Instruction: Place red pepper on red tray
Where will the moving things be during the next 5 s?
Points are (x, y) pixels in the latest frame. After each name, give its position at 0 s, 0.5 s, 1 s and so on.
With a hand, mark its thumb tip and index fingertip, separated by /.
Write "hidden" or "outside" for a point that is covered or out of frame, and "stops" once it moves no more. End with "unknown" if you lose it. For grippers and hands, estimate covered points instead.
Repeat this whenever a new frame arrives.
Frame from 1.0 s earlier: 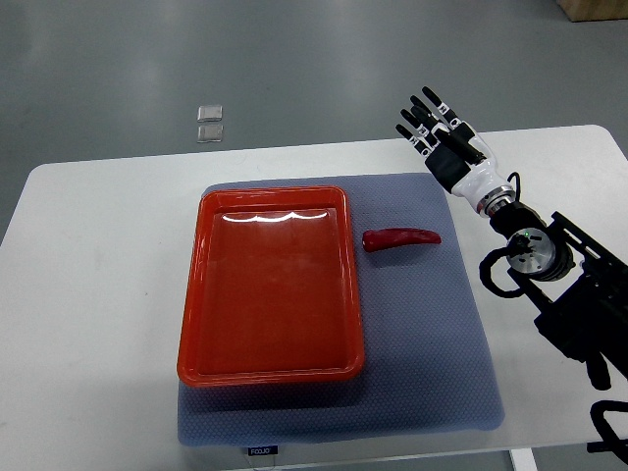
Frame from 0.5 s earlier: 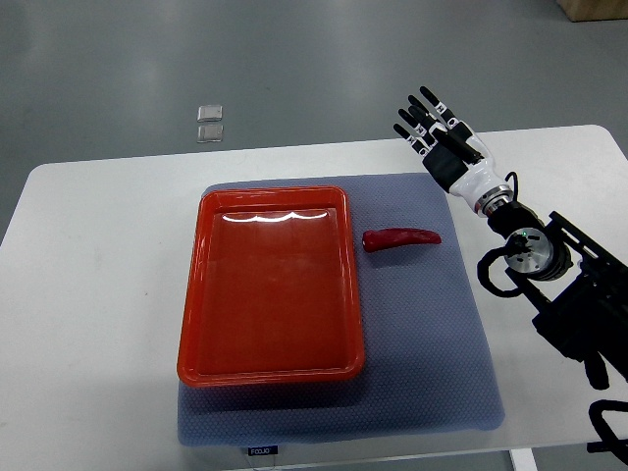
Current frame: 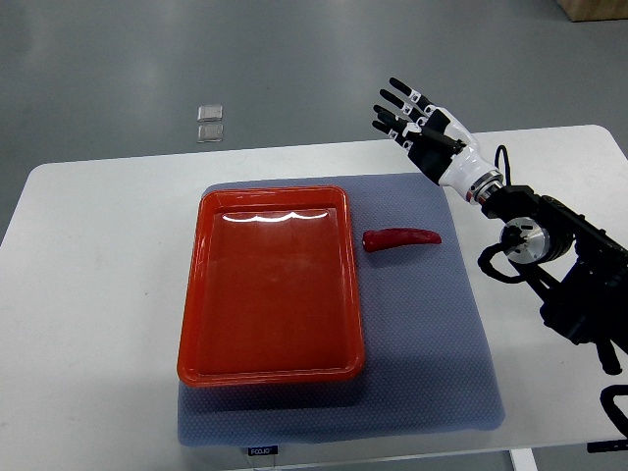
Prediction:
red pepper: (400, 237) (400, 237) (400, 237) (400, 237) (400, 237) (407, 230) (419, 217) (373, 221) (313, 229) (291, 235) (300, 241)
black and white robot hand: (408, 134)/(391, 80) (411, 179)/(388, 125) (414, 224)/(385, 170) (394, 254)/(362, 200) (393, 263)/(365, 218) (397, 253)/(373, 219) (404, 232)/(384, 209) (357, 234)/(338, 213) (296, 243)/(277, 221) (275, 249)/(258, 226) (282, 256)/(268, 232)

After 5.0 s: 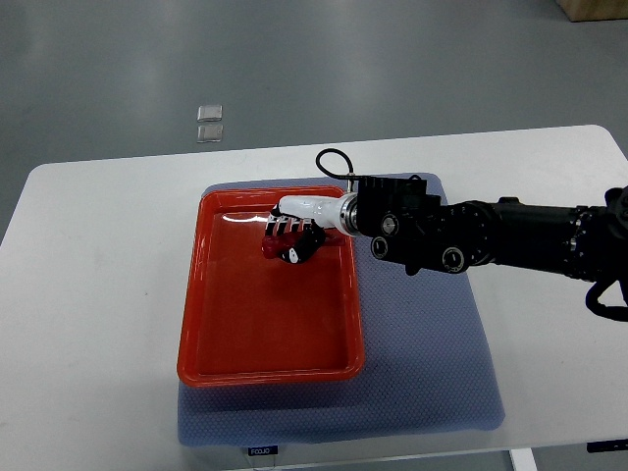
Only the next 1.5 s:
red pepper: (300, 241) (303, 254) stops
black and white robot hand: (282, 256)/(268, 232) (286, 266)/(272, 243) (256, 239)/(235, 184) (325, 134)/(319, 82)

